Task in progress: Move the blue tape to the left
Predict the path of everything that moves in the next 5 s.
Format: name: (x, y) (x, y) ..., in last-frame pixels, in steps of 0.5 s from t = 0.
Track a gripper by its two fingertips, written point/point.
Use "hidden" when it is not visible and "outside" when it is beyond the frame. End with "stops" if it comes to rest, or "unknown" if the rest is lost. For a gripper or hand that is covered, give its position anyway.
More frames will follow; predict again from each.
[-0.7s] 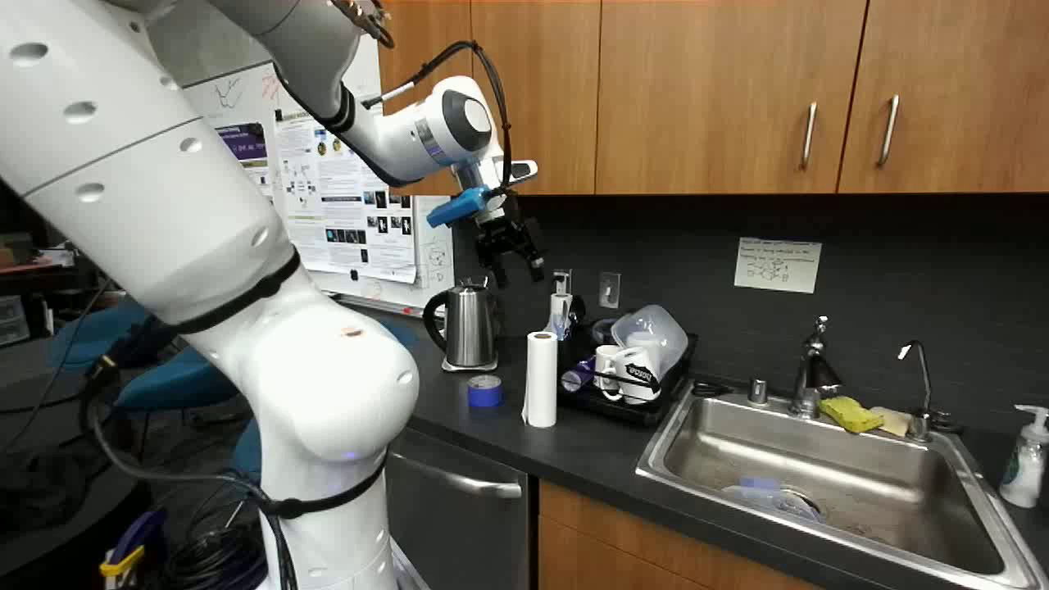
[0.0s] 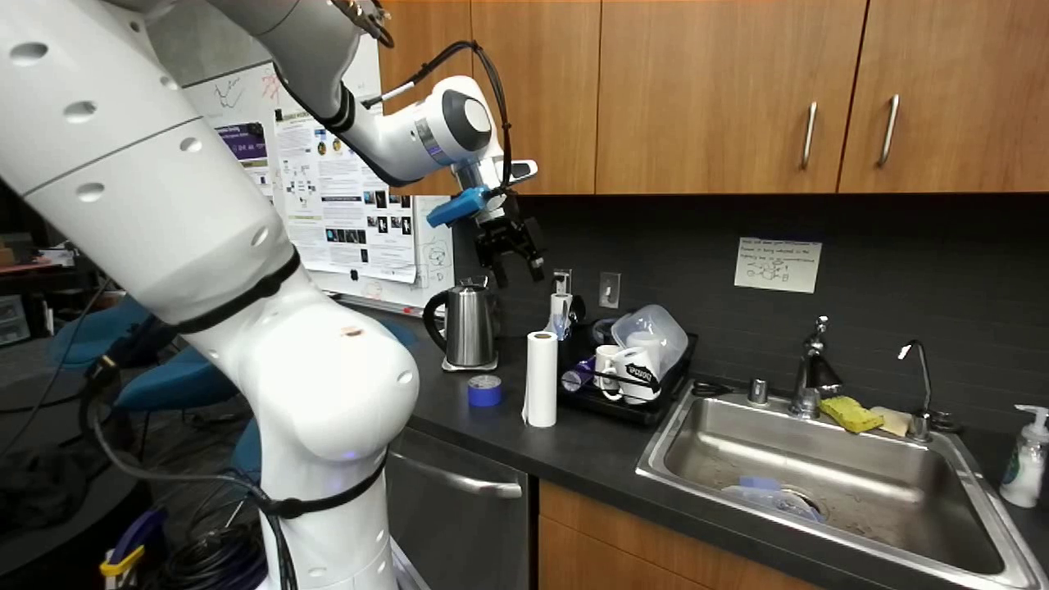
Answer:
gripper: (540, 283)/(507, 289) (535, 280)/(502, 286) (516, 272)/(483, 281) (502, 284)/(469, 293) (495, 309)/(461, 317) (493, 312)/(459, 319) (488, 329)/(464, 332) (477, 349)/(473, 349) (474, 363)/(474, 363) (481, 373)/(481, 373) (488, 380)/(487, 380)

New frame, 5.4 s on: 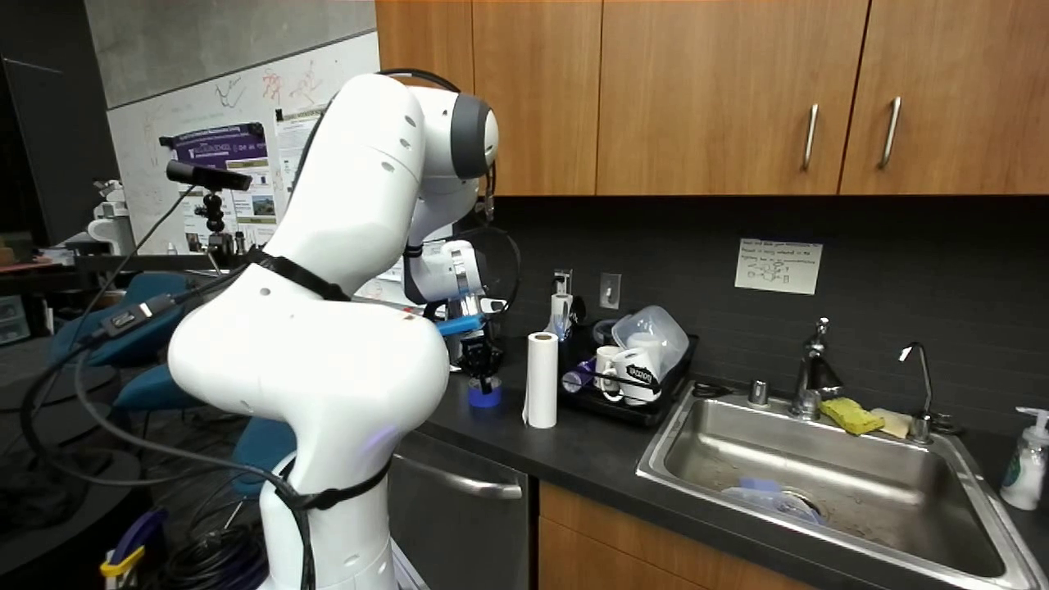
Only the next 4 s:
gripper: (490, 392)/(489, 392) (493, 395)/(493, 395) (493, 393)/(493, 393) (490, 380)/(490, 380) (483, 365)/(483, 365) (489, 357)/(488, 357) (492, 337)/(491, 337) (488, 331)/(488, 331) (493, 316)/(492, 316)

